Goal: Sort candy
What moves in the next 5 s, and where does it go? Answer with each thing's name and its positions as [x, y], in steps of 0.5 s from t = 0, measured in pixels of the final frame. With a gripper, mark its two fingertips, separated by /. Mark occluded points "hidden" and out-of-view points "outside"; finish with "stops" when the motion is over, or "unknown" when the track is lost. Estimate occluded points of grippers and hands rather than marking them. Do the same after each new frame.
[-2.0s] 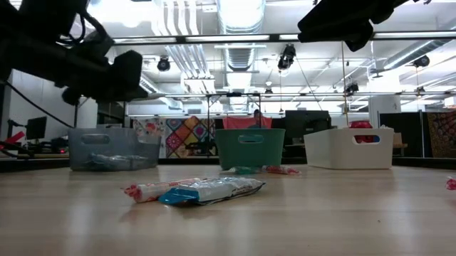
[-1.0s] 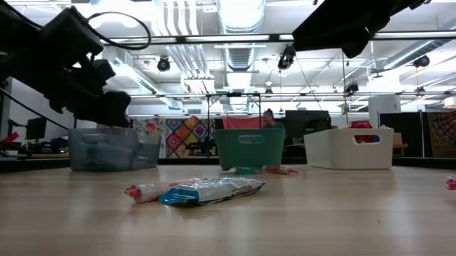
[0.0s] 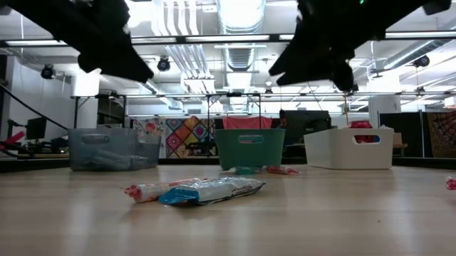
green candy in clear wrapper: [242, 171] [242, 171] [242, 171] [242, 171] [242, 171] [242, 171] [240, 171] [239, 171] [236, 172] stops
robot's left gripper: [145, 81]/[151, 78] [142, 56]/[143, 47] [142, 56]/[143, 47] [142, 56]/[143, 47] [142, 56]/[143, 48] [140, 65]/[141, 57] [140, 66]/[141, 58] [141, 64]/[142, 55] stops
robot's right gripper: [272, 72]/[278, 81] [271, 119]/[278, 124] [272, 164]/[279, 165] [275, 174]/[276, 174] [297, 150]/[297, 149] [292, 164]/[293, 160] [294, 181]/[295, 180] [294, 163]/[294, 163] [273, 122]/[273, 122] [256, 107]/[256, 107] [258, 107]/[261, 107]

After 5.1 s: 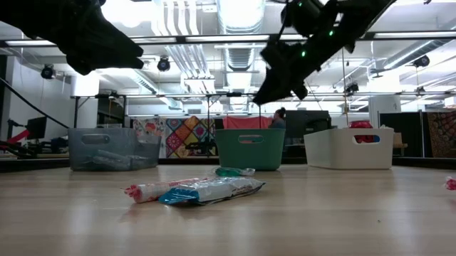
green candy in clear wrapper: [233, 172] [233, 172] [233, 172] [233, 172] [233, 172] [237, 171] [243, 167] [256, 131] [275, 76] [283, 52] [283, 48]
robot's left gripper: [141, 63]/[141, 53] [169, 59]/[166, 49] [214, 87]/[212, 82] [227, 134]/[227, 136] [224, 144]/[226, 148] [219, 164]/[221, 172] [223, 177]/[224, 179] [235, 111]/[235, 111] [252, 62]/[252, 62] [265, 61]/[265, 61] [271, 49]/[271, 49]
robot's right gripper: [256, 101]/[258, 102] [268, 55]/[269, 59] [302, 30]/[301, 36] [326, 2]/[324, 10] [325, 7]/[324, 16] [325, 7]/[324, 17] [328, 18]/[326, 27] [328, 22]/[326, 30] [308, 4]/[306, 14] [298, 25]/[297, 33] [291, 34]/[290, 40]

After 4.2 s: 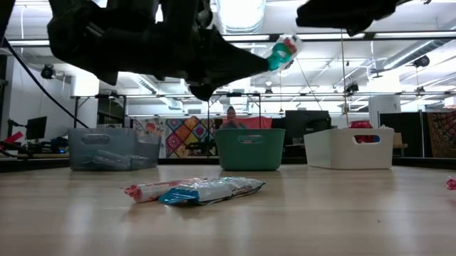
green candy in clear wrapper: [282, 54] [283, 50] [284, 46] [291, 52] [326, 96] hidden hidden hidden hidden hidden hidden
robot's left gripper: [262, 63]/[262, 63] [266, 58]/[266, 58] [271, 48]/[271, 48] [269, 62]/[270, 56] [233, 105]/[235, 100] [169, 120]/[166, 108] [152, 133]/[149, 121] [160, 166]/[158, 156] [170, 167]/[171, 160] [178, 186]/[180, 180] [177, 187]/[178, 187]
robot's right gripper: [298, 15]/[297, 23] [294, 29]/[294, 37] [291, 37]/[290, 38] [291, 37]/[291, 37] [323, 84]/[323, 84] [341, 115]/[343, 115] [330, 109]/[340, 108] [322, 90]/[332, 92] [322, 79]/[331, 83] [319, 91]/[328, 93] [319, 91]/[327, 93]

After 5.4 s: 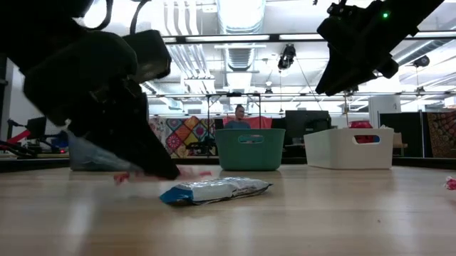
red and white candy roll: [162, 176] [192, 123] [220, 93] [236, 104] [237, 118] hidden hidden hidden hidden hidden hidden
red and white candy roll: [452, 183] [452, 183] [452, 183] [452, 183] [452, 183] [452, 183] [452, 184] [452, 184] [451, 185] [431, 185] [353, 146]
robot's left gripper: [173, 170]/[173, 170] [185, 125]/[185, 125] [234, 75]/[234, 75] [242, 102]/[243, 102] [239, 114]/[244, 112] [247, 91]/[251, 86] [222, 67]/[223, 63] [205, 39]/[203, 32] [192, 40]/[189, 32] [194, 38]/[192, 29] [188, 42]/[185, 32]
robot's right gripper: [319, 91]/[327, 93] [318, 90]/[326, 93] [317, 90]/[325, 92] [316, 89]/[324, 91] [316, 89]/[324, 91] [332, 84]/[333, 96] outside outside outside outside [371, 142]/[371, 142]

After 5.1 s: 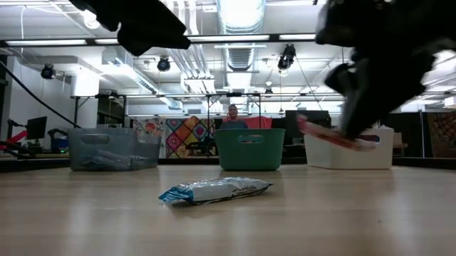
red and white candy roll: [336, 137] [281, 115] [240, 102] [246, 117] hidden hidden hidden hidden hidden hidden hidden
silver and blue snack bar: [214, 191] [214, 191] [214, 191] [214, 191] [214, 191] [214, 191] [216, 190] [220, 189] [215, 172] [187, 107] [127, 82]
robot's left gripper: [186, 41]/[182, 31] [167, 51]/[162, 38] [152, 51]/[145, 36] [156, 51]/[151, 38] [169, 51]/[167, 34] [171, 76]/[163, 51] [205, 143]/[212, 131] [187, 180]/[198, 185] [186, 181]/[190, 182] [167, 96]/[169, 93] [115, 76]/[119, 76]
robot's right gripper: [350, 138]/[350, 138] [237, 81]/[237, 81] [247, 104]/[247, 104] [246, 112]/[251, 114] [235, 54]/[240, 60] [294, 31]/[294, 46] [348, 8]/[339, 29] [349, 11]/[339, 31] [347, 15]/[337, 33] [345, 23]/[336, 40] [309, 45]/[309, 51]

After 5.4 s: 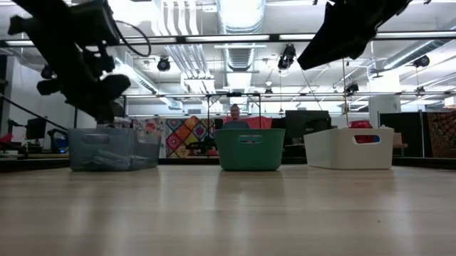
silver and blue snack bar: [114, 122] [110, 135] [107, 146] [107, 151] [108, 157] [108, 161] stops
robot's left gripper: [104, 117]/[109, 117] [100, 125]/[106, 126] [99, 125]/[110, 128] [121, 103]/[132, 104] [147, 61]/[153, 54] [150, 71]/[157, 67] [149, 64]/[156, 59] [149, 64]/[156, 59] [149, 64]/[156, 59] [149, 63]/[157, 59] [163, 56]/[165, 45]
robot's right gripper: [300, 62]/[302, 66] [302, 66]/[305, 71] [301, 64]/[305, 70] [302, 64]/[306, 72] [346, 70]/[347, 88] outside outside outside outside outside outside

